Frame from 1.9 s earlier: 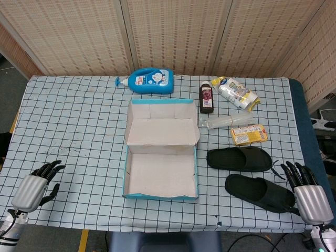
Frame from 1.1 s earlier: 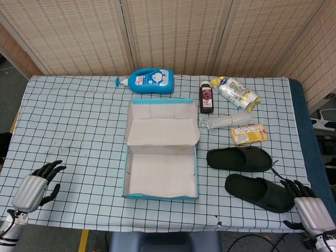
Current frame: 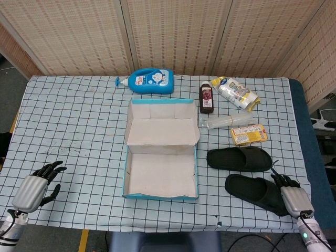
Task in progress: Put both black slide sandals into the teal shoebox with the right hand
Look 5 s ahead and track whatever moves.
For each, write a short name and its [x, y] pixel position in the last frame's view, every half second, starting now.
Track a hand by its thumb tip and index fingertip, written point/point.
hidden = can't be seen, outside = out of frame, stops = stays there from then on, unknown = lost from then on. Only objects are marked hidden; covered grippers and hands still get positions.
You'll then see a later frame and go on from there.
black slide sandal: [260, 193] [260, 193] [260, 194] [260, 192] [263, 192] [239, 186] [196, 181] [161, 178] [157, 180] [163, 179] [161, 177]
right robot hand: [273, 209]/[271, 175] [268, 208]/[265, 175] [267, 208]/[265, 180] [268, 207]/[266, 178] [272, 210]/[269, 178] [249, 204]/[245, 169] [209, 194]/[199, 164] [177, 189]/[165, 160] [174, 189]/[161, 163] [178, 189]/[167, 163] [176, 188]/[162, 157]

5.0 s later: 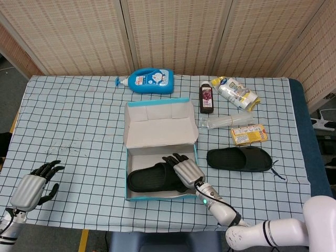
black slide sandal: [240, 159] [240, 159] [240, 159] [243, 157] [243, 156] [244, 157] [243, 156] [243, 157] [244, 160] [246, 157] [250, 148]
right robot hand: [176, 188]/[162, 157] [177, 181]/[163, 152] [220, 172]/[208, 138] [240, 168]/[231, 140] [246, 167]/[238, 140] [246, 170]/[240, 140] [249, 172]/[245, 141] [250, 173]/[246, 143] [251, 173]/[247, 146] [253, 170]/[251, 144] [257, 163]/[257, 138]

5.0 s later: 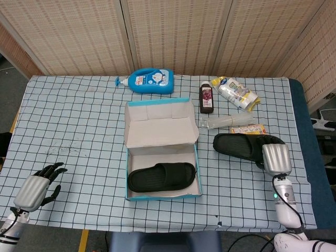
black slide sandal: [250, 148] [242, 147] [219, 148] [183, 149] [172, 154] [169, 156] [162, 157] [159, 160] stops
right robot hand: [257, 163]/[257, 138] [249, 164]/[249, 139] [228, 165]/[226, 141] [195, 165]/[190, 141] [184, 167]/[176, 145] [180, 169]/[172, 147] [174, 169]/[165, 148] [172, 172]/[163, 152] [175, 170]/[166, 151] [178, 169]/[169, 144] [182, 169]/[177, 143]

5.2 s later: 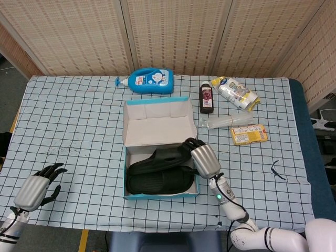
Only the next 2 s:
right robot hand: [183, 170]/[182, 145] [185, 170]/[188, 152] [186, 170]/[189, 152] [197, 170]/[198, 152] [212, 170]/[209, 154]

